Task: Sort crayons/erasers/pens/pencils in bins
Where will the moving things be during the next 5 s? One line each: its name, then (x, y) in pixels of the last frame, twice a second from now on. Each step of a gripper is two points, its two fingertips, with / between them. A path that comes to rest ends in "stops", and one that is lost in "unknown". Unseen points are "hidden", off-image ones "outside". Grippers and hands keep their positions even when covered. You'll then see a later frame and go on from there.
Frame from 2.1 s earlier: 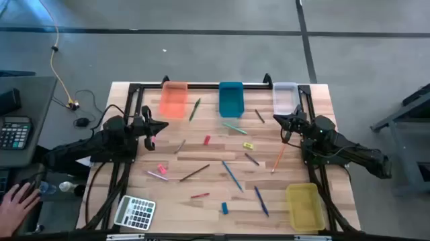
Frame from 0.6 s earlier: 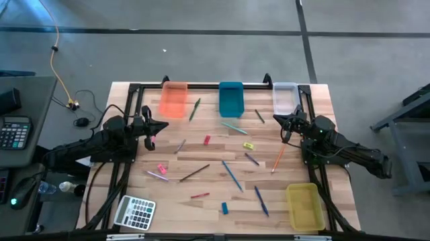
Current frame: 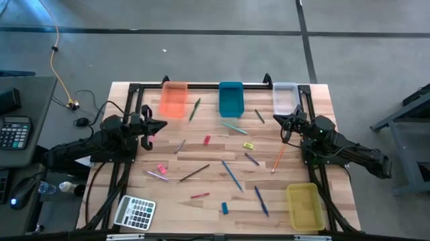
robot's left gripper: (167, 123)/(167, 123) (176, 123)/(176, 123) (181, 127)/(181, 127) (179, 136)/(179, 137) (180, 141)/(184, 145) (179, 144)/(182, 147) (180, 147)/(181, 148) (179, 148)/(179, 148) (182, 136)/(182, 136) (176, 96)/(176, 97) (176, 90)/(177, 90)

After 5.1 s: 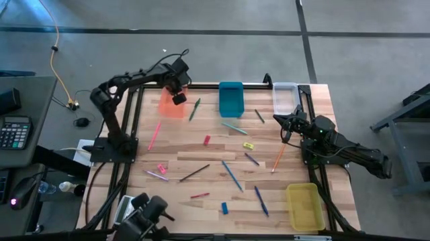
robot's left gripper: (176, 90)/(176, 91) (174, 92)/(175, 93) (177, 93)/(177, 94) (174, 90)/(176, 93) (185, 83)/(185, 83) (203, 90)/(203, 90) (214, 86)/(214, 86) (219, 89)/(219, 89) (220, 95)/(220, 95) (215, 116)/(215, 116) (202, 123)/(202, 123)

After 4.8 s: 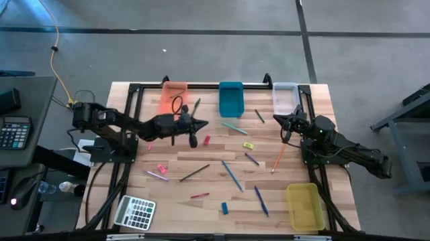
robot's left gripper: (208, 123)/(208, 123) (197, 124)/(197, 124) (192, 129)/(192, 129) stops
robot's right gripper: (273, 116)/(273, 116) (273, 116)/(273, 116) (275, 112)/(275, 112) (275, 107)/(275, 107) (257, 109)/(257, 109) (242, 120)/(243, 118) (235, 132)/(238, 127) (235, 132)/(238, 127) (237, 131)/(239, 128) (239, 137)/(239, 136) (250, 127)/(250, 127)

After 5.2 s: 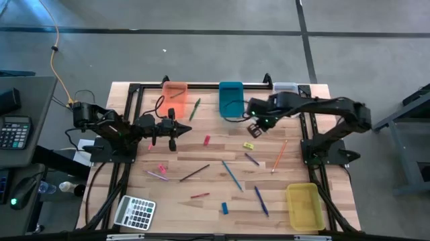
light teal pen: hidden (279, 171) hidden hidden hidden hidden hidden hidden (297, 212) stops
robot's right gripper: (262, 129)/(262, 129) (280, 172)/(280, 171) (298, 207)/(298, 207) (304, 207)/(304, 207) (302, 208)/(302, 208) (298, 210)/(298, 210) (299, 216)/(304, 213) (291, 190)/(292, 190) (271, 162)/(271, 162) (255, 154)/(255, 154) (235, 151)/(235, 151)

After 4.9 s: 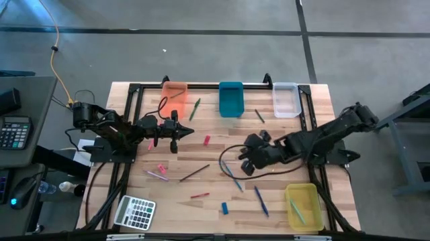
robot's right gripper: (240, 151)/(240, 151) (217, 151)/(217, 151) (223, 143)/(223, 143) (247, 145)/(247, 144) (250, 148)/(253, 141) (249, 150)/(252, 144) (250, 149)/(252, 146) (250, 144)/(251, 141) (267, 120)/(269, 118) (281, 105)/(283, 104) (283, 103)/(285, 102)

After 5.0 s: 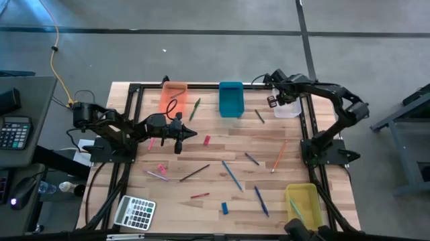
robot's left gripper: (197, 134)/(197, 134) (197, 134)/(197, 134) (197, 134)/(197, 134) (197, 134)/(197, 134) (199, 129)/(199, 129) (174, 131)/(174, 131) (154, 133)/(156, 135) stops
robot's right gripper: (283, 103)/(285, 102) (283, 106)/(286, 105) (283, 106)/(288, 105) (275, 98)/(276, 97) (264, 99)/(264, 99) (261, 103)/(261, 103) stops

